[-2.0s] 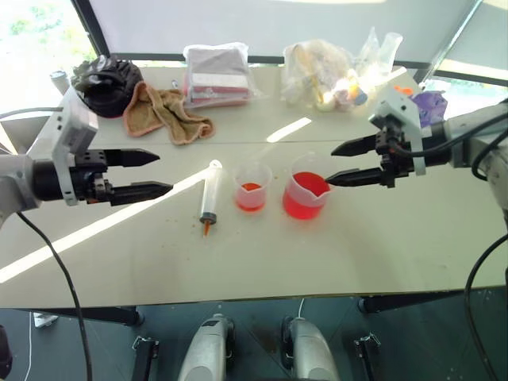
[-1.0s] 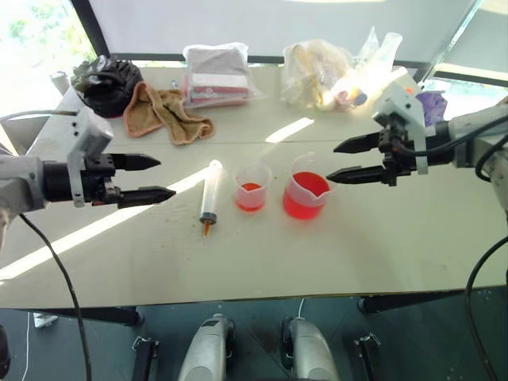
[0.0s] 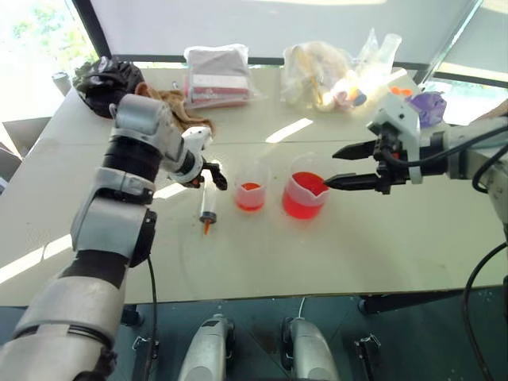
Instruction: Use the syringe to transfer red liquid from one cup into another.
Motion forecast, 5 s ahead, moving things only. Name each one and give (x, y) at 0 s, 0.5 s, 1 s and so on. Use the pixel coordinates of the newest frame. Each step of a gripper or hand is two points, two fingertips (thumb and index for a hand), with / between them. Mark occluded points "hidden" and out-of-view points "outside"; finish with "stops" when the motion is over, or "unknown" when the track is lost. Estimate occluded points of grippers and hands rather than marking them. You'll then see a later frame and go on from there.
clear syringe with orange tip: (211, 195) (208, 194) (203, 193) (181, 151) (253, 81) (300, 87) (320, 118) (328, 142) (325, 152) (323, 153) (320, 153)
left gripper: (225, 189)/(218, 167) (220, 187)/(217, 170) (215, 183)/(214, 172) (189, 134)/(187, 125) (273, 51)/(250, 46) (323, 69)/(297, 58) (340, 110)/(319, 93) (350, 138)/(329, 119) (348, 144)/(326, 128) (347, 143)/(325, 127) (342, 145)/(322, 130)
right gripper: (323, 183)/(332, 156) (322, 182)/(331, 156) (321, 180)/(331, 154) (325, 174)/(338, 148) (334, 159)/(352, 134) (338, 144)/(359, 121) (336, 132)/(358, 114) (332, 120)/(355, 105) (332, 113)/(353, 101) (336, 111)/(345, 107) (332, 113)/(341, 109)

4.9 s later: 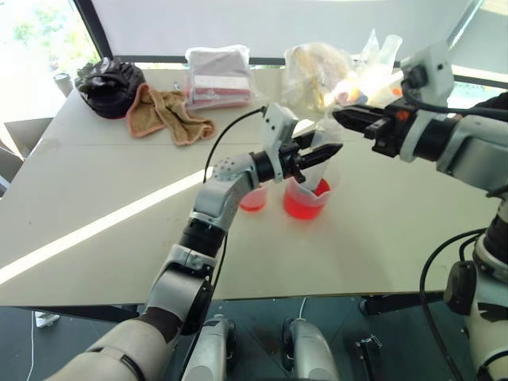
clear syringe with orange tip: (321, 153) (318, 154) (320, 151) (322, 148) (325, 146) (324, 127) (324, 107) (303, 88) (264, 114) (262, 124) (260, 125)
left gripper: (343, 145)/(322, 129) (341, 144)/(319, 130) (341, 145)/(319, 131) (341, 147)/(319, 132) (342, 148)/(321, 133) (344, 124)/(320, 112) (347, 100)/(319, 90) (326, 80)/(296, 73) (283, 110)/(259, 99) (280, 118)/(257, 107) (279, 119)/(256, 108)
right gripper: (333, 113)/(341, 109) (329, 111)/(337, 108) (331, 107)/(340, 104) (333, 104)/(342, 100) (337, 101)/(345, 97) (345, 93)/(360, 87) (353, 86)/(374, 77) (346, 82)/(369, 74) (316, 78)/(337, 69) (279, 77)/(295, 71) (262, 75)/(273, 71)

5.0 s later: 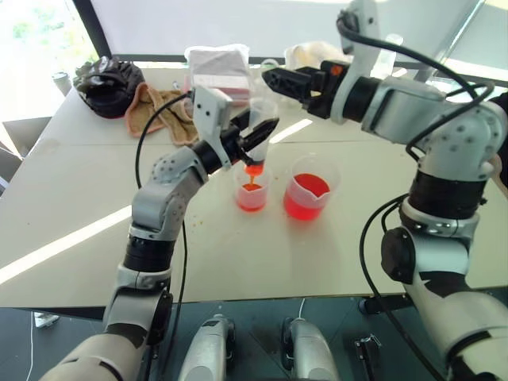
clear syringe with orange tip: (260, 125) (256, 131) (257, 135) (260, 138) (259, 140) (257, 139) (255, 119) (242, 101) (204, 143) (206, 182) (217, 191)
left gripper: (279, 119)/(256, 108) (274, 124)/(252, 113) (276, 126)/(254, 115) (279, 127)/(256, 116) (279, 127)/(256, 116) (276, 125)/(254, 115) (275, 104)/(250, 95) (258, 78)/(231, 78) (213, 125)/(201, 120) (218, 165)/(208, 157) (224, 172)/(214, 163)
right gripper: (262, 75)/(273, 71) (257, 78)/(266, 74) (258, 84)/(266, 80) (260, 90)/(268, 86) (256, 100)/(264, 96) (241, 103)/(252, 99) (277, 110)/(295, 102) (294, 134)/(310, 117) (292, 143)/(308, 125) (286, 172)/(300, 147) (291, 196)/(304, 167)
human hand: outside (484, 137)/(471, 141) (485, 140)/(473, 143) (487, 143)/(475, 146) (487, 145)/(476, 148) (488, 146)/(477, 150) outside outside outside outside outside

